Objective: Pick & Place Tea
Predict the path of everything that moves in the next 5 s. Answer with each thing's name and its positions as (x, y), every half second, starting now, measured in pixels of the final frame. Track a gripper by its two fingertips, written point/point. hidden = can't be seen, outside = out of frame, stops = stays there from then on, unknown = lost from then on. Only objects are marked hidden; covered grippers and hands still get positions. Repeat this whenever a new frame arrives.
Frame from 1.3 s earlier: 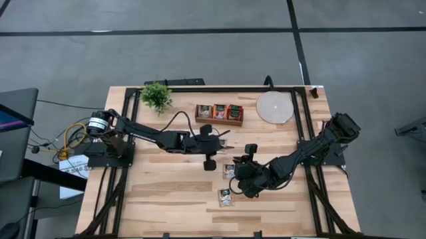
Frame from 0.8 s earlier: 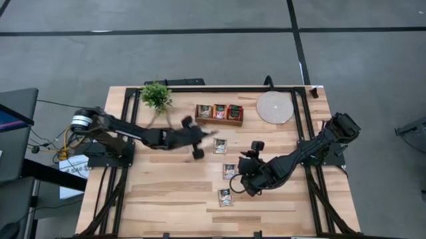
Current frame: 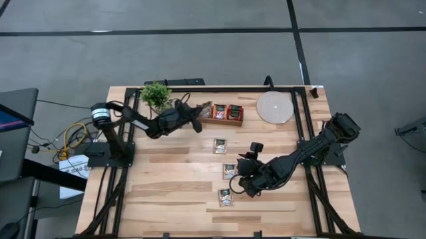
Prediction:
robot's left gripper: (203, 108)/(203, 108) (203, 108)/(203, 108) (201, 109)/(201, 109) (202, 109)/(202, 110) (200, 107)/(204, 111) (203, 107)/(206, 111) (211, 137)/(212, 142) (204, 137)/(206, 142) (193, 138)/(195, 144) (188, 140)/(190, 145) (188, 141)/(190, 146)
robot's right gripper: (238, 159)/(239, 154) (238, 160)/(239, 155) (238, 160)/(239, 155) (238, 160)/(239, 155) (238, 160)/(239, 155) (238, 160)/(239, 155) (238, 159)/(239, 155) (230, 148)/(232, 144) (226, 142)/(227, 138) stops

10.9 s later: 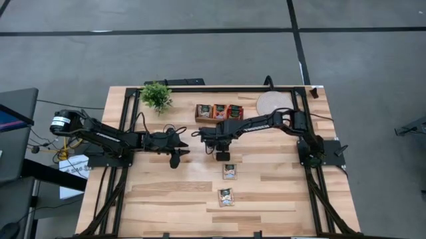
tan tea bag packet: hidden (218, 151) hidden hidden hidden (203, 154) (202, 154) (202, 154) (202, 154) (202, 152) (202, 138)
robot's left gripper: (189, 146)/(190, 151) (189, 146)/(190, 152) (189, 146)/(190, 152) (189, 146)/(190, 152) (194, 143)/(195, 148) (200, 142)/(201, 147) (206, 142)/(207, 147) (206, 143)/(206, 143) (206, 143)/(206, 143) (206, 142)/(206, 142) (205, 134)/(205, 134)
robot's right gripper: (221, 146)/(221, 142) (221, 146)/(221, 141) (223, 147)/(223, 144) (223, 144)/(223, 144) (217, 148)/(217, 148) (210, 150)/(210, 150) (211, 149)/(211, 149) (210, 149)/(210, 149) (210, 149)/(210, 149) (213, 149)/(213, 147) (225, 141)/(225, 136)

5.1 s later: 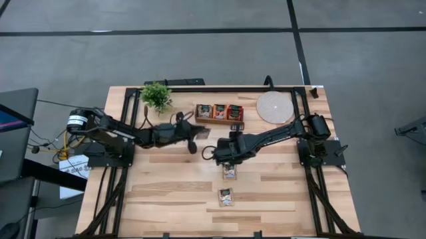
tan tea bag packet: (202, 134) (204, 112) stops
robot's left gripper: (205, 127)/(205, 127) (203, 105)/(203, 105) (208, 100)/(208, 100) (204, 100)/(204, 100) (203, 99)/(203, 99) (203, 99)/(203, 99) (204, 99)/(204, 99) (205, 99)/(205, 99) (204, 97)/(206, 100) (206, 109)/(208, 113) (208, 109)/(210, 113)
robot's right gripper: (232, 139)/(232, 135) (240, 143)/(240, 139) (240, 146)/(240, 142) stops

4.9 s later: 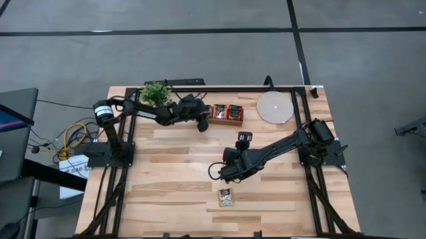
tan tea bag packet: hidden hidden (230, 171) (230, 171) (230, 171) (230, 171) (229, 170) (228, 169) hidden hidden (213, 154)
robot's left gripper: (208, 109)/(210, 113) (207, 109)/(210, 114) (200, 133)/(202, 136) (219, 153)/(220, 156) (229, 156)/(230, 160) (228, 156)/(228, 160) (228, 167)/(228, 170) (216, 159)/(217, 162) (212, 152)/(213, 155) (215, 150)/(216, 155) (211, 142)/(213, 149)
robot's right gripper: (238, 146)/(238, 142) (238, 146)/(238, 143) (244, 148)/(244, 144) (256, 158)/(257, 154) (268, 166)/(270, 162) (264, 167)/(265, 163) (259, 166)/(260, 162) (257, 166)/(258, 162) stops

